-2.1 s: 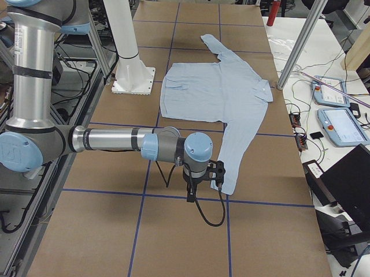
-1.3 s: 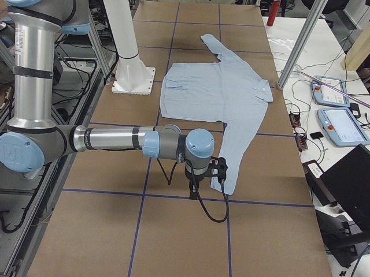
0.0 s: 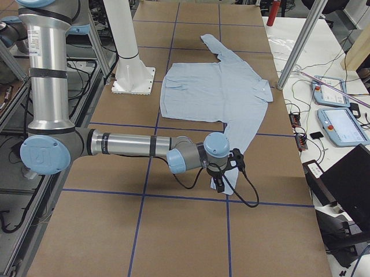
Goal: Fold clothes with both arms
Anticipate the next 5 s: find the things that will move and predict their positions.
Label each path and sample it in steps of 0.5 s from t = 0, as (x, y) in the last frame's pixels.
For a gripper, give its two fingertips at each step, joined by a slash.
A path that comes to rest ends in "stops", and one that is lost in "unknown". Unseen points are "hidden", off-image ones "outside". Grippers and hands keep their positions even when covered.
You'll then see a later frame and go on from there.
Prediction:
robot's left gripper: outside/(220, 0) (223, 2)/(221, 6) (223, 5)/(220, 9) stops
robot's right gripper: (213, 169)/(218, 188) (221, 166)/(228, 184) (228, 171)/(237, 187) (231, 178)/(241, 193) (228, 181)/(237, 194) (228, 182)/(237, 194) (227, 184)/(235, 195) (226, 185)/(233, 196) (232, 188)/(232, 188) (240, 165)/(240, 165) (233, 124)/(233, 125)

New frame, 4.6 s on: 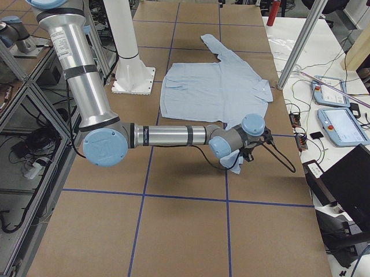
light blue long-sleeved shirt: (219, 98) (218, 96) (217, 94) (216, 91) stops
robot's left gripper: (224, 5)/(221, 8) (224, 5)/(221, 9) (224, 7)/(222, 10) (224, 7)/(221, 11) (224, 7)/(221, 11) (224, 7)/(221, 11) (224, 7)/(221, 11) (224, 8)/(222, 11) (224, 14)/(223, 18) (213, 24)/(214, 28) (208, 26)/(210, 31)
robot's right gripper: (241, 155)/(241, 155) (229, 116)/(229, 117) (226, 91)/(226, 91) (234, 73)/(234, 73) (236, 71)/(236, 71) (235, 69)/(235, 69) (235, 68)/(235, 68) (235, 61)/(237, 67) (235, 56)/(238, 66) (235, 61)/(237, 71) (231, 71)/(234, 82)

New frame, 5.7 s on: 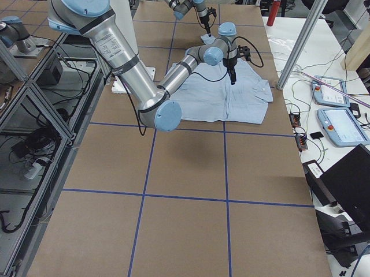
robot's left gripper: (208, 33)/(209, 37) (208, 33)/(209, 37) (208, 34)/(209, 36) (208, 34)/(208, 36) (208, 35)/(208, 35) (211, 32)/(211, 32) (225, 32)/(225, 32) (235, 35)/(235, 35) (239, 48)/(239, 48) (233, 58)/(233, 58) (234, 76)/(234, 76)
robot's right gripper: (230, 74)/(233, 84) (229, 74)/(233, 84) (229, 74)/(233, 85) (229, 75)/(233, 85) (230, 75)/(233, 85) (229, 87)/(232, 97) (223, 107)/(227, 119) (221, 120)/(225, 133) (221, 126)/(224, 139) stops

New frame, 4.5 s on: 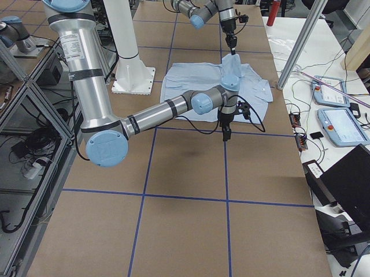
robot's left gripper: (233, 58)/(233, 58) (234, 76)/(234, 76) (232, 88)/(232, 88) (222, 92)/(224, 93) (219, 83)/(221, 84) (209, 62)/(209, 65) (200, 51)/(200, 55) stops
robot's right gripper: (221, 127)/(225, 141) (222, 128)/(225, 141) (223, 128)/(226, 141) (224, 126)/(227, 139) (223, 118)/(225, 132) (210, 111)/(211, 125) (190, 101)/(189, 114) (176, 103)/(174, 115) (171, 108)/(170, 119) (170, 111)/(169, 119) (169, 112)/(168, 119)

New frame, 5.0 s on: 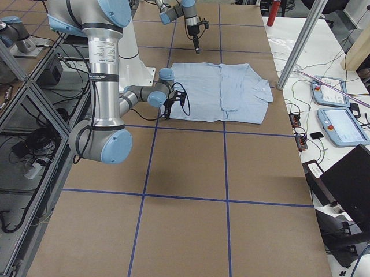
robot's left gripper: (198, 50)/(198, 54) (198, 50)/(198, 54) (197, 51)/(197, 55) (196, 53)/(196, 58) (186, 58)/(186, 63) (179, 59)/(179, 65) (179, 61)/(178, 66) (177, 63)/(177, 66) stops

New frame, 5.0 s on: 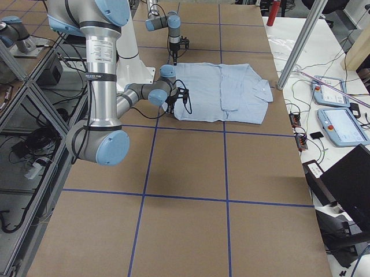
light blue long-sleeved shirt: (216, 93) (217, 93) (218, 93) (221, 93) (225, 93) (229, 92) (232, 92) (236, 93) (240, 93) stops
robot's left gripper: (175, 64)/(175, 66) (175, 65)/(175, 65) (175, 64)/(175, 64) (176, 59)/(176, 59) (187, 52)/(187, 52) (195, 47)/(195, 47) (199, 47)/(199, 47) (219, 46)/(219, 46) (237, 49)/(237, 49) (242, 52)/(242, 52) (245, 55)/(245, 55)
robot's right gripper: (172, 113)/(172, 114) (172, 114)/(172, 114) (174, 112)/(174, 112) (180, 108)/(180, 108) (193, 98)/(193, 98) (207, 98)/(207, 98) (215, 97)/(215, 97) (230, 94)/(230, 95) (246, 96)/(246, 96) (258, 98)/(258, 98) (262, 103)/(262, 104)

